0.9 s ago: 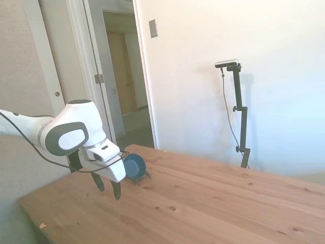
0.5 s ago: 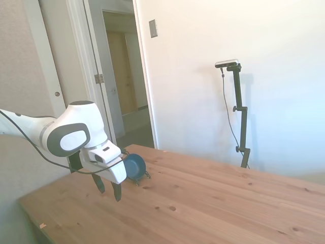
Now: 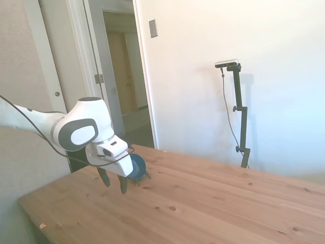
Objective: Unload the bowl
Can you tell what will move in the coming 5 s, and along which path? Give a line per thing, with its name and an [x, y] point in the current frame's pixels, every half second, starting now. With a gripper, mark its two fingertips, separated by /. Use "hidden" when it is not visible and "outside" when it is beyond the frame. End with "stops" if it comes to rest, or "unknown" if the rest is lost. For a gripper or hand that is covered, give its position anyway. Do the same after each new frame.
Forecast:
blue bowl: [134, 167] [134, 167] [134, 167] [134, 167] [134, 167] [134, 167] [134, 167] [135, 167] [134, 167] [134, 167] [131, 152]
gripper: [124, 191]/[109, 184] [139, 174]/[123, 169] [139, 169]/[123, 163] [136, 166]/[120, 161] [134, 167]/[118, 163] [134, 168]/[118, 164] [131, 169]/[121, 166] [126, 166]/[123, 165] [123, 165]/[123, 165] [123, 164]/[123, 164] [119, 148]/[119, 148]

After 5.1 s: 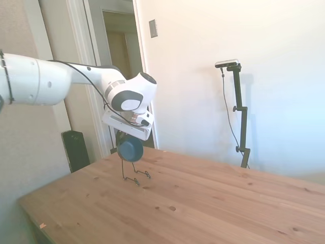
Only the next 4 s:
blue bowl: [130, 148] [123, 161] [125, 176] [132, 189] [138, 201] [142, 208] stops
gripper: [118, 145]/[118, 145] [108, 159]/[108, 159] [110, 176]/[110, 176] [117, 192]/[117, 192] [126, 204]/[126, 204] [130, 208]/[130, 208] [129, 206]/[129, 206] [133, 205]/[125, 204] [136, 190]/[121, 191]

